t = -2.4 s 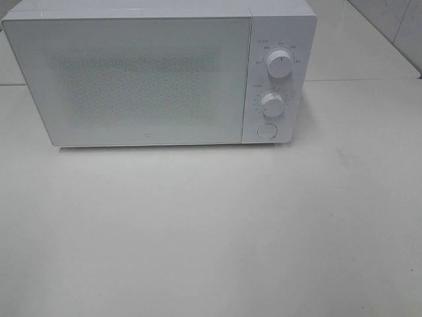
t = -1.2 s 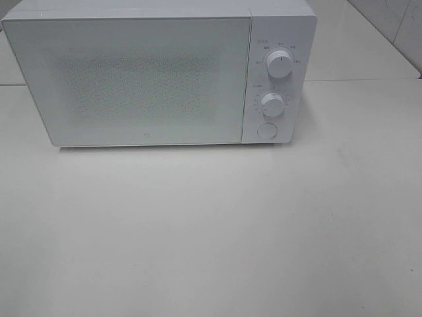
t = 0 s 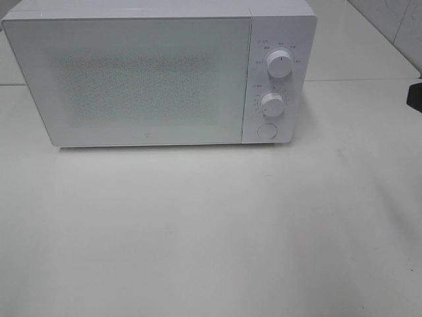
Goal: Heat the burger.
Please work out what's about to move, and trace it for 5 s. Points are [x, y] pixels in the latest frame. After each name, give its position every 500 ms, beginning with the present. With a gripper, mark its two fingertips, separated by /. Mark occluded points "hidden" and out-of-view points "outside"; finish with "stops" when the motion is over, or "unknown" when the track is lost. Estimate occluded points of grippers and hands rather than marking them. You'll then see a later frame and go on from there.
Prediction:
black robot gripper: outside [394, 92]/[421, 96] [393, 102]/[421, 106] [372, 114]/[403, 118] [339, 124]/[373, 127] [305, 134]/[343, 135] [273, 135]/[298, 136] [282, 133]/[291, 139] [294, 135]/[294, 146] [285, 134]/[285, 142] [277, 134]/[277, 138]

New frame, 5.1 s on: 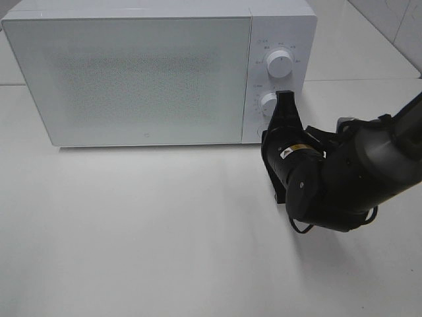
white microwave door: [135, 82] [135, 82] [135, 82] [135, 82] [135, 82] [135, 82] [122, 102] [95, 133] [50, 155] [39, 160] [38, 160]
black robot gripper: [275, 133]/[275, 137] [272, 132]/[272, 135] [270, 130]/[270, 133] [269, 129]/[269, 133] [268, 129]/[268, 132] [267, 129]/[267, 132] [266, 129]/[266, 132] [266, 129]/[266, 132] [267, 128]/[267, 131] [268, 126]/[268, 130] [259, 133]/[259, 137]

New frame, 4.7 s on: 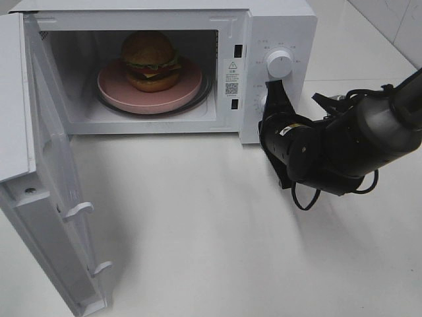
black robot gripper: [268, 125]/[268, 129] [253, 137]/[254, 142] [241, 147]/[239, 151] [233, 147]/[231, 152] [226, 146]/[227, 159] [228, 135]/[232, 159] [230, 121]/[236, 150] [209, 114]/[213, 143] [188, 107]/[191, 135] [172, 103]/[175, 130] [165, 104]/[168, 130]

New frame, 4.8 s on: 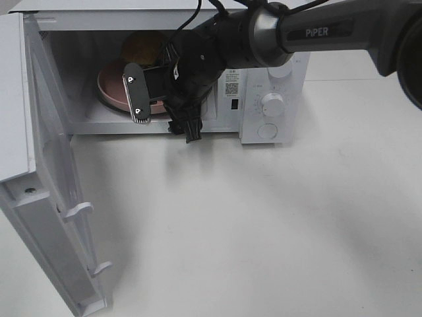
pink plate: [150, 85] [150, 85] [154, 87] [158, 89] [160, 91] [165, 99] [171, 110] [177, 122] [206, 127] [261, 150] [328, 160]
burger: [150, 61] [151, 62] [154, 63] [157, 64] [160, 65] [164, 72] [169, 82] [174, 92] [204, 93] [260, 113] [328, 121]
black robot gripper: [167, 103]/[170, 129] [164, 106]/[167, 129] [165, 108]/[166, 123] [166, 110]/[167, 119] [171, 113]/[172, 121] [181, 120]/[182, 128] [194, 130]/[195, 139] [208, 141]/[209, 149] [247, 147]/[248, 157] [313, 173]/[315, 183] [388, 185]/[390, 195]

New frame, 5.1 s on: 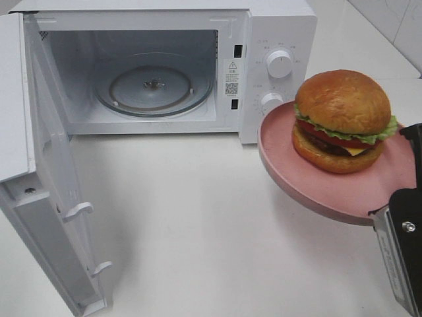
pink plate: [342, 161] [412, 162] hidden hidden hidden hidden hidden hidden hidden hidden [417, 225]
burger: [342, 122] [414, 125] hidden hidden hidden hidden hidden hidden hidden hidden hidden
black robot gripper: [404, 186]/[405, 197] outside outside outside outside outside outside outside [410, 256]/[413, 268] [406, 249]/[405, 265] [413, 237]/[410, 262]

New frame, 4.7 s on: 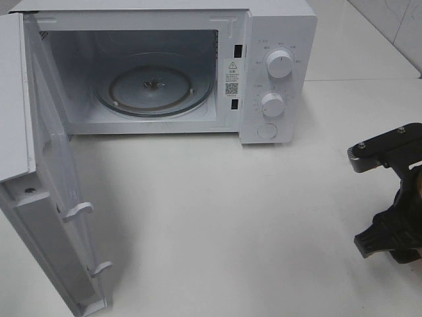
black robot gripper: [405, 241]/[402, 259] [419, 234]/[415, 264] outside outside outside outside outside outside outside outside outside

